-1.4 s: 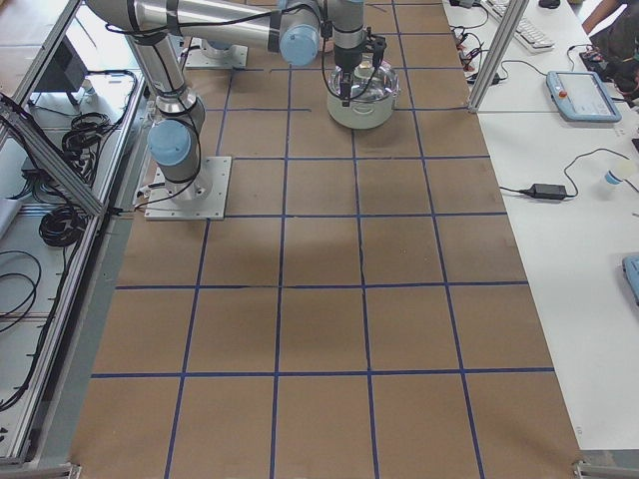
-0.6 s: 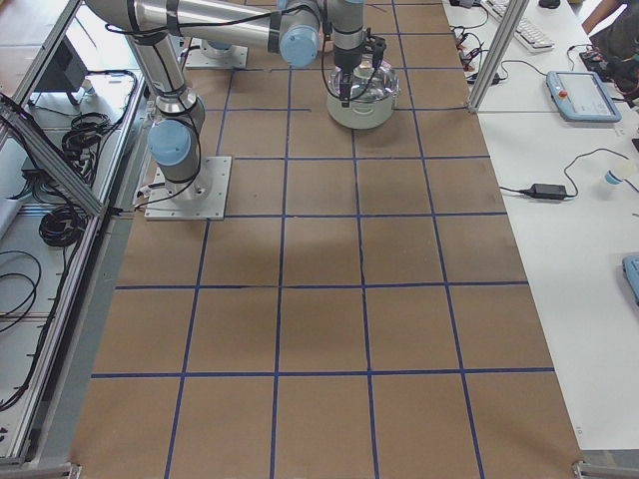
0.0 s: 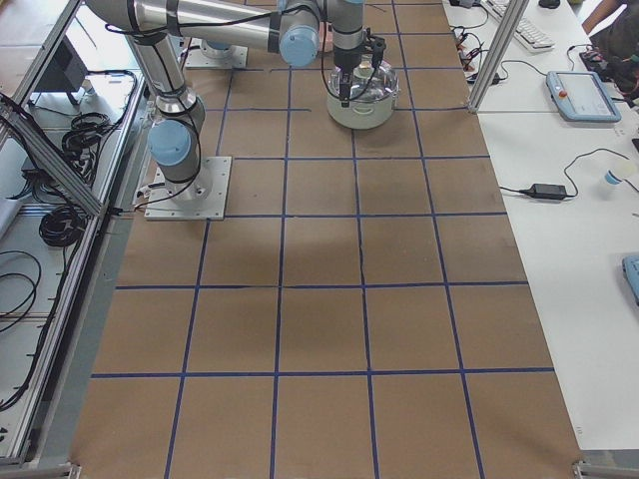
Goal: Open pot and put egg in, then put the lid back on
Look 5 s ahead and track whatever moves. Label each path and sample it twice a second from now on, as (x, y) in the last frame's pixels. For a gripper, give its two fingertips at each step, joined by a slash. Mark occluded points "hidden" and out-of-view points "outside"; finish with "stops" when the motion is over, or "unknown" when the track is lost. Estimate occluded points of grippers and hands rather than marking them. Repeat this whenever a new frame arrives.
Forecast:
glass pot lid: (363, 82) (363, 82) (363, 82) (363, 82) (363, 82) (363, 82) (364, 81) (367, 79) (367, 80) (363, 90) (359, 99)
robot gripper: (344, 106)/(344, 94) (354, 102)/(354, 90) (360, 95)/(359, 83) (363, 86)/(362, 75) (366, 77)/(365, 67) (366, 77)/(365, 68) (367, 76)/(366, 68) (370, 72)/(370, 66) (371, 73)/(371, 67) (368, 84)/(367, 77) (364, 96)/(363, 88)

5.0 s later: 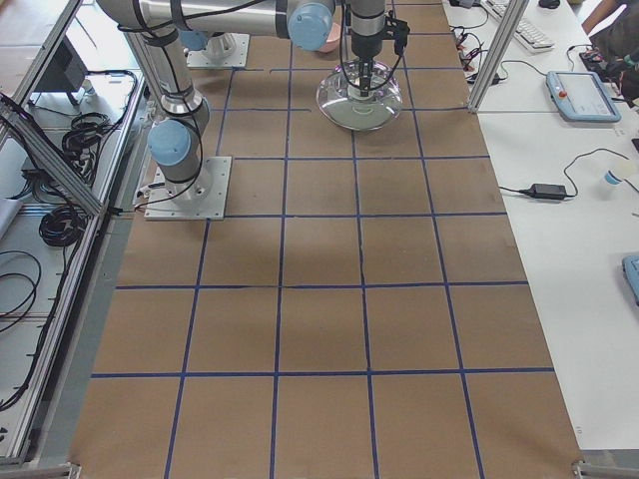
glass pot lid: (359, 99) (356, 101) (352, 104) (350, 104) (356, 94) (362, 84) stops
robot gripper: (364, 96)/(363, 88) (361, 98)/(361, 90) (358, 100)/(358, 92) (356, 100)/(356, 92) (361, 89)/(361, 81) (367, 78)/(367, 71) (370, 70)/(370, 63) stops

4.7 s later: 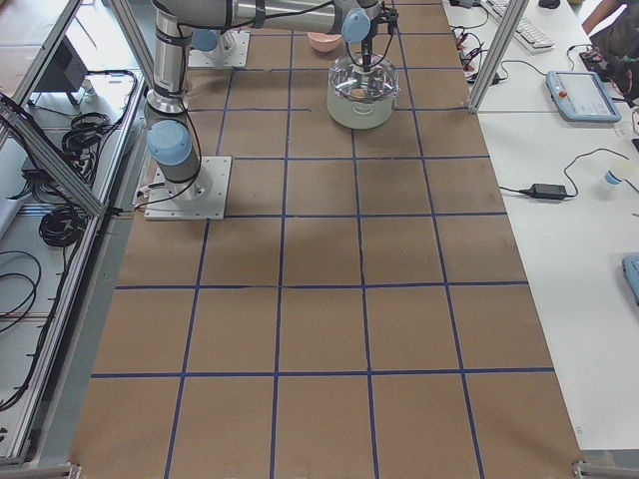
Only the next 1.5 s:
robot gripper: (366, 71)/(366, 65) (366, 73)/(366, 65) (375, 81)/(374, 71) (384, 89)/(382, 78)

